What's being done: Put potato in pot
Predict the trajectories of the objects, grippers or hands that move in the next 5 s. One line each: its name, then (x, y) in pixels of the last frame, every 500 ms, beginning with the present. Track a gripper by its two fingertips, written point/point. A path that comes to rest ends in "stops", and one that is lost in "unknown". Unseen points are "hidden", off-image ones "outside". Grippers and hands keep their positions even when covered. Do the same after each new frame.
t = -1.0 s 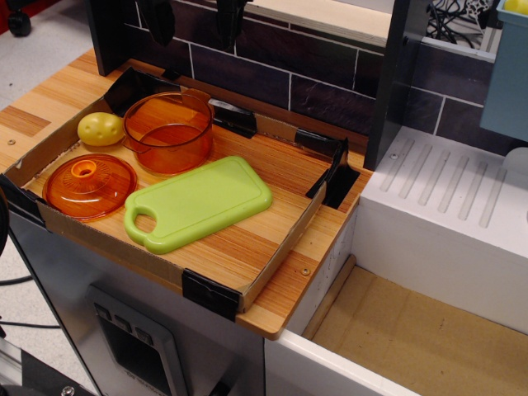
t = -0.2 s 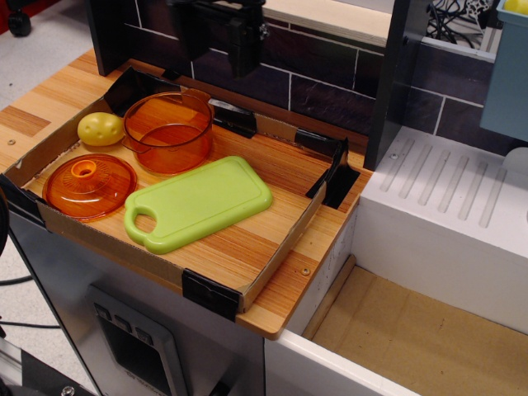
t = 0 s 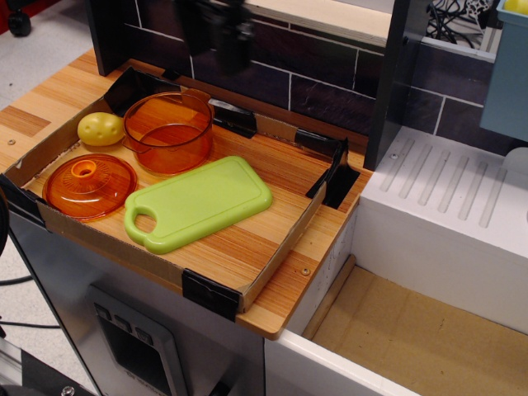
yellow toy potato: (101, 130) (101, 130) (101, 130) (101, 130) (101, 130) (101, 130) (101, 130) (102, 127) (104, 122) (112, 102) (124, 73)
black robot gripper: (198, 53)/(233, 71) (148, 23)/(164, 36) (120, 25)/(116, 42) (116, 52)/(98, 72) (116, 68)/(82, 92) (117, 78)/(82, 102) (122, 109)/(82, 125) (120, 116)/(92, 137) (118, 118)/(106, 135) (123, 96)/(113, 112) (130, 63)/(124, 78)

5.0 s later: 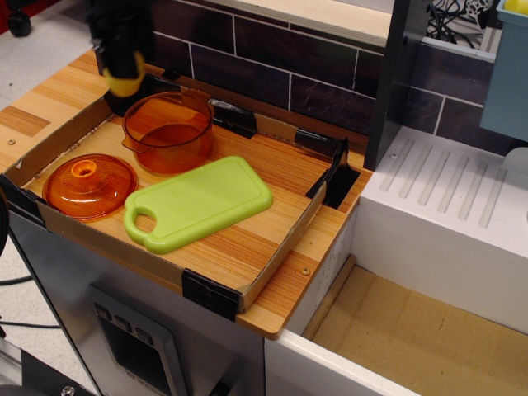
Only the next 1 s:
yellow toy potato: (124, 73) (161, 102) (192, 130)
black robot gripper: (130, 63)/(124, 78) (168, 79)/(151, 96) (193, 88)/(168, 110)

